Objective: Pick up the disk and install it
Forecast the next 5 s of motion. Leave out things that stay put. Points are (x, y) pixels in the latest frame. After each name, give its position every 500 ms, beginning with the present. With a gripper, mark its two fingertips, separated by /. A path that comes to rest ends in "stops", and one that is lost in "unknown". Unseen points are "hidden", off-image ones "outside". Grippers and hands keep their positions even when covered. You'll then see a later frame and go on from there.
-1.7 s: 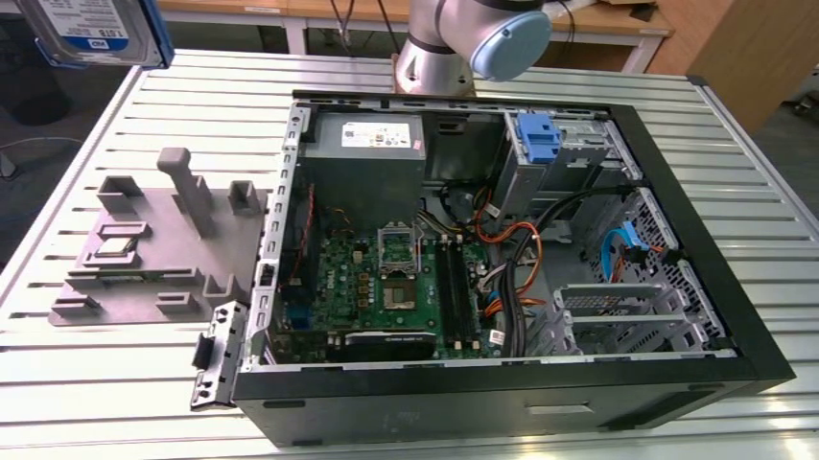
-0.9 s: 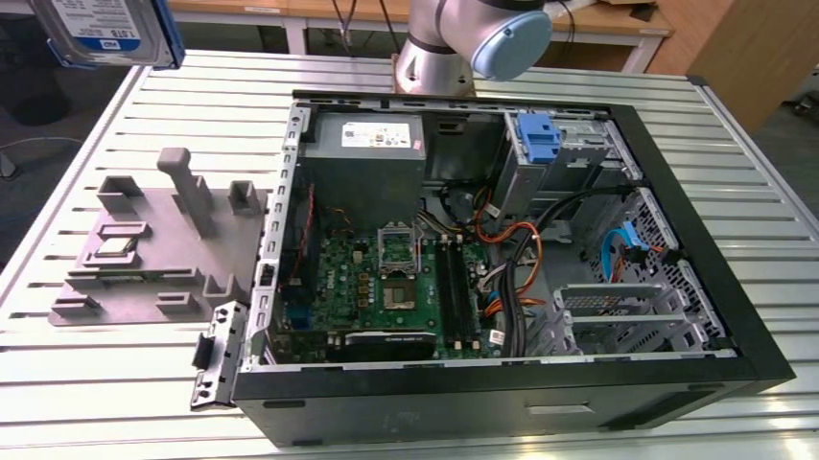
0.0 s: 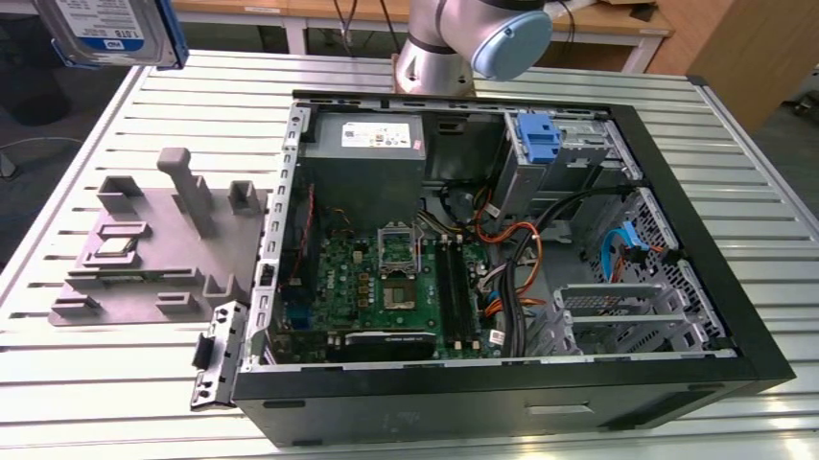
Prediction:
hard disk in blue caddy: (111, 28) (113, 28) (117, 28) (125, 28) (132, 28) (139, 28) (150, 29) (162, 29) (172, 29) (182, 30) (192, 30)

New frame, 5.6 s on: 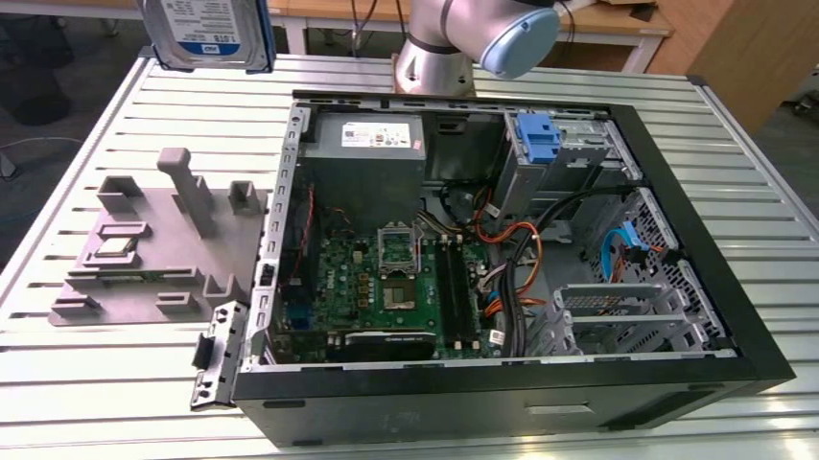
hard disk in blue caddy: (205, 31) (218, 31) (225, 31) (232, 31) (239, 32) (245, 32) (250, 33) (257, 33) (266, 33) (274, 33) (280, 34)

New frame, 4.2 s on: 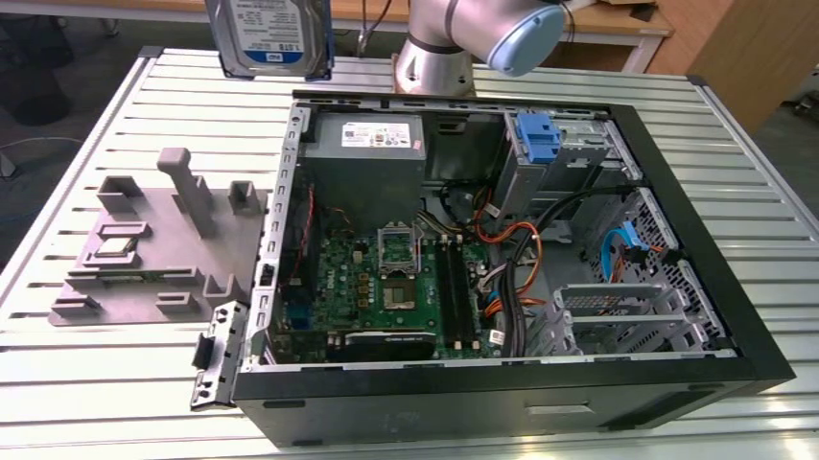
hard disk in blue caddy: (270, 33) (276, 34) (282, 34) (288, 34) (294, 34) (298, 34) (303, 34) (308, 34) (312, 34) stops

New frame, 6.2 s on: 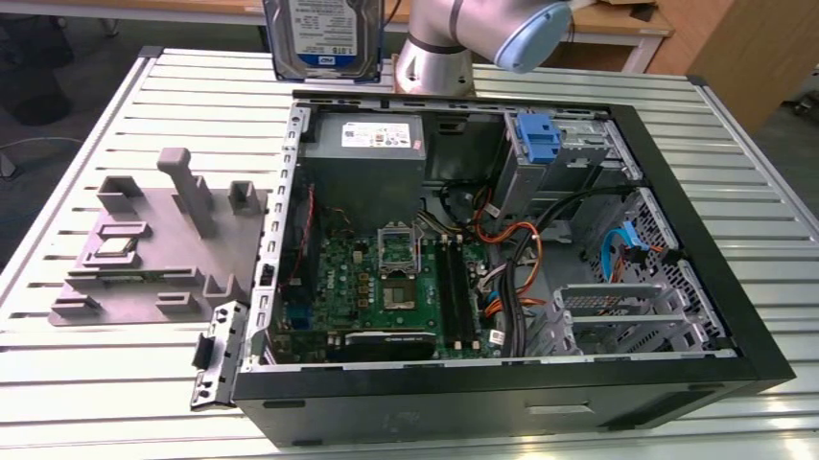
hard disk in blue caddy: (324, 36) (327, 36) (329, 36) (331, 36) (332, 36) (335, 36) (338, 36) stops

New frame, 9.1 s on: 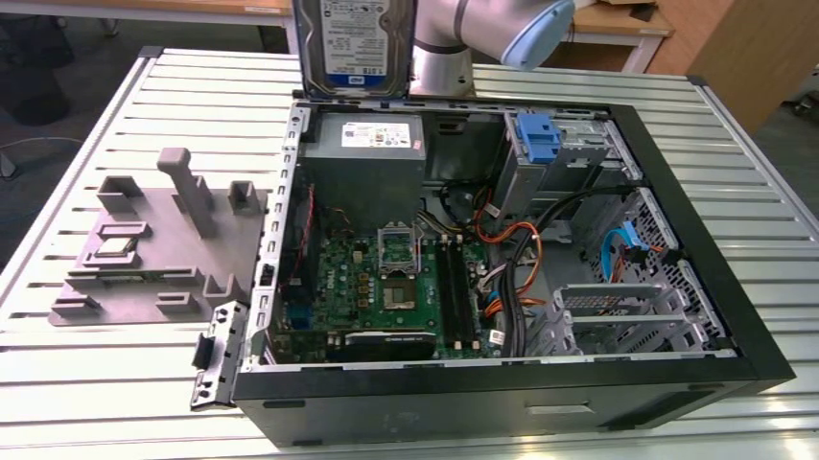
hard disk in blue caddy: (354, 43) (359, 46) (362, 47) (365, 48) (368, 49) (370, 50) (372, 51) (374, 52) (377, 53) stops
gripper: outside outside outside outside outside outside outside outside outside outside/(380, 3) outside/(383, 6)

